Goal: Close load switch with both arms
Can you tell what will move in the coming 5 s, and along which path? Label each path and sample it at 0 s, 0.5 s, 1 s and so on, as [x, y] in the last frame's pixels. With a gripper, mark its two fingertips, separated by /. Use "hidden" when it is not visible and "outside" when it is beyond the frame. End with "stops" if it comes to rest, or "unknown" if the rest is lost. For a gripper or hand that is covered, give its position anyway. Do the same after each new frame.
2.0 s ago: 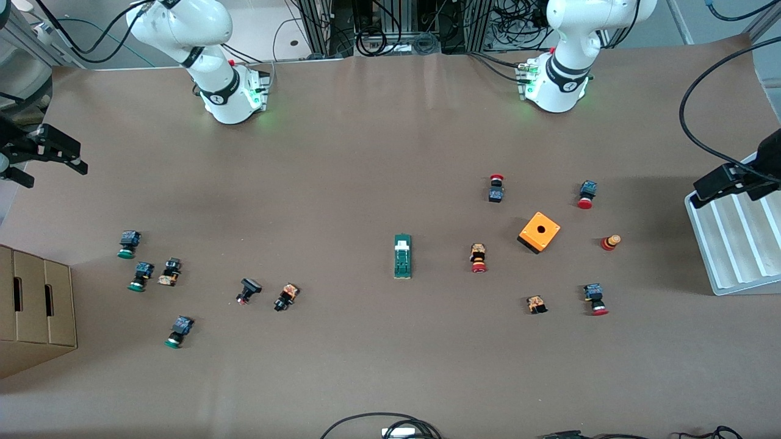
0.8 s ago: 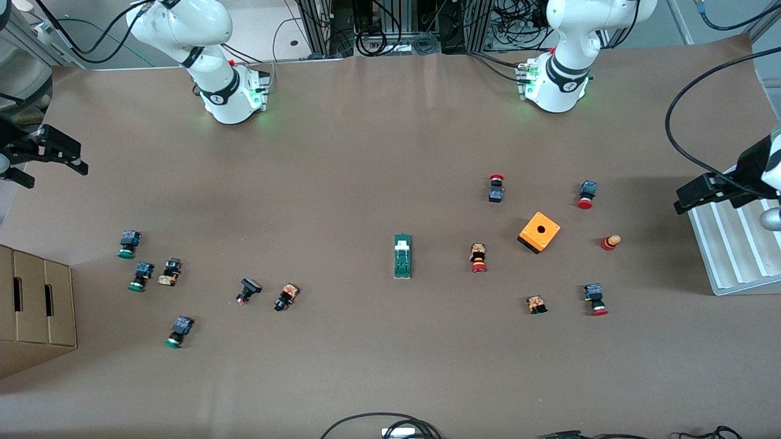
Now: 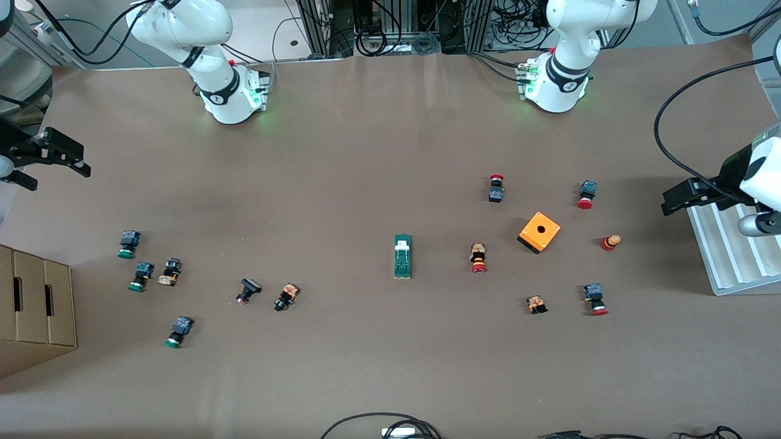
robot's left gripper: [666, 211]/[716, 205] [655, 212]/[704, 208] [627, 215]/[679, 216] [594, 201]/[650, 206] [525, 185]/[581, 183] [473, 156]/[523, 147] [439, 146]/[484, 131] [405, 135]/[446, 119] [388, 120]/[425, 104] [381, 128]/[418, 112] [370, 128]/[407, 118]
robot's right gripper: [38, 185]/[88, 173] [39, 187]/[89, 175] [40, 189]/[90, 177] [56, 194]/[105, 180] [58, 195]/[106, 181] [58, 195]/[106, 181] [60, 197]/[107, 183] [65, 201]/[112, 187] [80, 209]/[126, 194] [96, 226]/[140, 210] [115, 224]/[158, 212]

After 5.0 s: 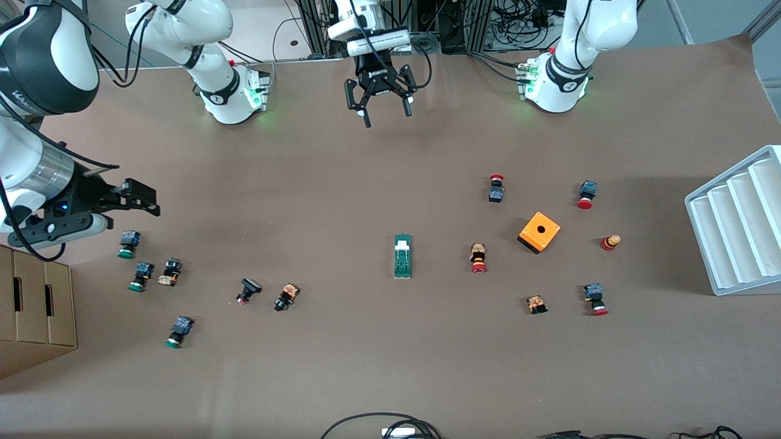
robot's left gripper: [370, 128]/[407, 117] [368, 129]/[404, 123] [368, 154]/[403, 150] [370, 161]/[405, 158] [379, 171]/[413, 167] [382, 180]/[415, 176] [387, 186]/[420, 183] [390, 188]/[423, 186] [394, 197]/[426, 194] [397, 211]/[429, 209] [390, 222]/[421, 220]
robot's right gripper: [115, 224]/[158, 212] [166, 219]/[203, 219] [224, 214]/[255, 230] [280, 226]/[306, 254] [299, 222]/[317, 257] [311, 223]/[332, 255] [314, 229]/[329, 266] [337, 231]/[351, 267] [345, 235]/[357, 272] [350, 234]/[362, 270] [355, 235]/[366, 272]

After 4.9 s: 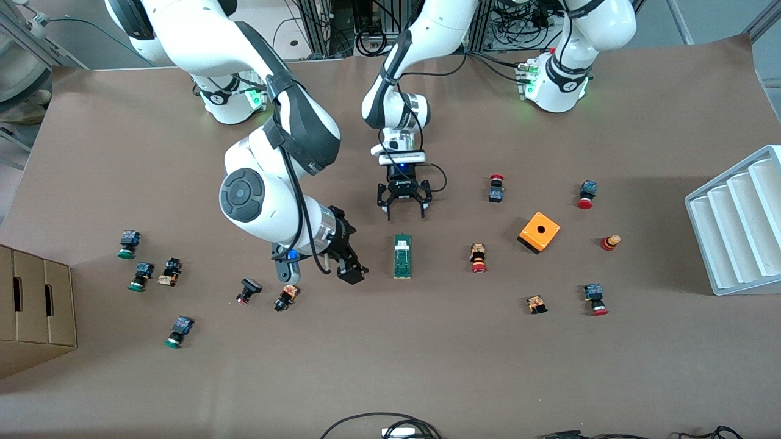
robot's left gripper: [390, 221]/[422, 219] [389, 236]/[420, 233] [386, 233]/[417, 231] [385, 232]/[416, 230] [388, 235]/[419, 233] [390, 239]/[421, 237] [384, 239]/[415, 237] [386, 242]/[417, 241] stops
robot's right gripper: [353, 235]/[364, 272] [364, 237]/[374, 273] [364, 237]/[374, 273] [364, 238]/[374, 274] [367, 238]/[376, 274] [368, 238]/[377, 274] [370, 240]/[380, 275] stops

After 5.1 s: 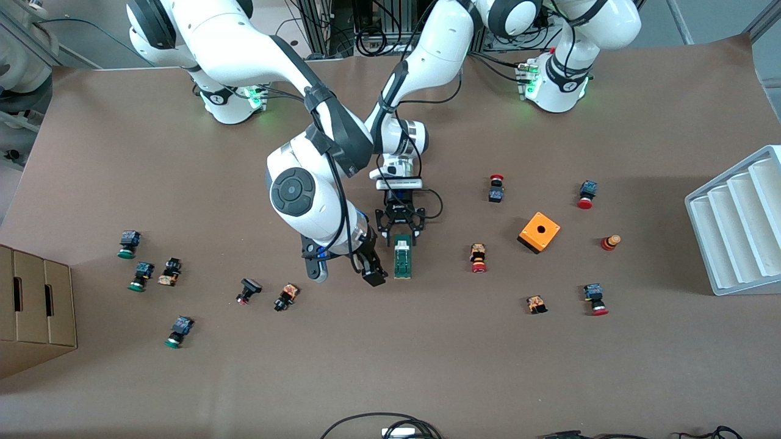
robot's right gripper: [374, 241]/[383, 276] [374, 241]/[383, 276] [374, 241]/[383, 276] [377, 241]/[386, 275] [384, 242]/[393, 271] [393, 237]/[403, 263] [397, 235]/[404, 254] [399, 232]/[406, 250] [403, 231]/[409, 246] [404, 235]/[408, 247] [403, 238]/[408, 250]

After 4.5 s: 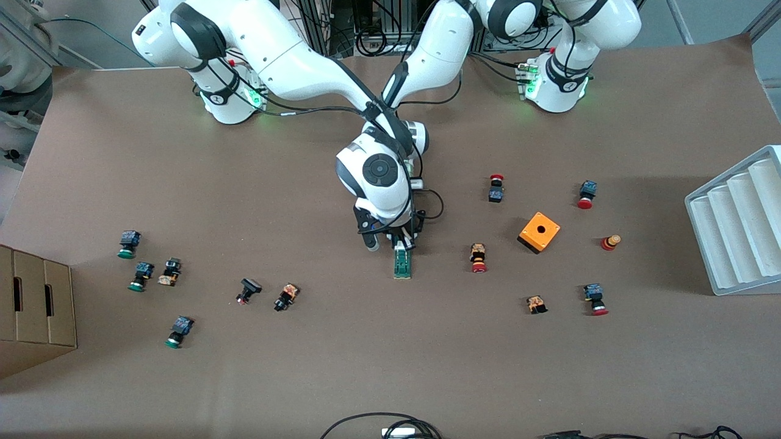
white lever of the green load switch: [402, 245] [402, 247] [402, 248] [402, 249] [402, 249] [402, 249] [402, 249] [402, 251] [402, 258] [402, 265] [402, 271]
robot's right gripper: [404, 235]/[408, 247] [403, 238]/[408, 250] [400, 241]/[405, 253] [400, 242]/[405, 252] [400, 243]/[404, 252] [400, 243]/[404, 252] [400, 243]/[404, 252] [400, 243]/[403, 253] [400, 255]/[402, 262] [399, 263]/[400, 270] [399, 268]/[401, 277]

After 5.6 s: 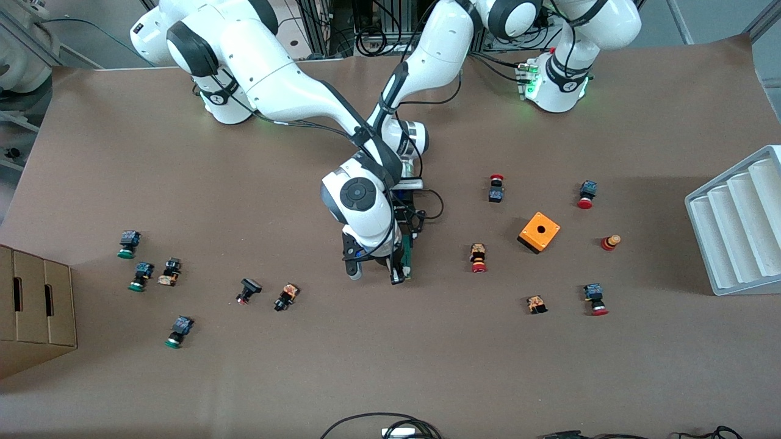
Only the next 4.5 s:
robot's left gripper: [394, 249]/[410, 248] [394, 249]/[410, 248] [394, 249]/[410, 248] [394, 249]/[410, 248] [394, 249]/[410, 248] [381, 245]/[409, 244] [378, 243]/[409, 243] [377, 240]/[408, 239] [367, 231]/[400, 231] [359, 224]/[393, 225]
robot's right gripper: [399, 271]/[401, 279] [399, 271]/[401, 280] [399, 272]/[401, 281] [397, 270]/[401, 291] [369, 259]/[380, 292] [297, 211]/[323, 240] [184, 180]/[221, 194] [72, 168]/[119, 167] [41, 161]/[88, 153] [33, 168]/[82, 160]

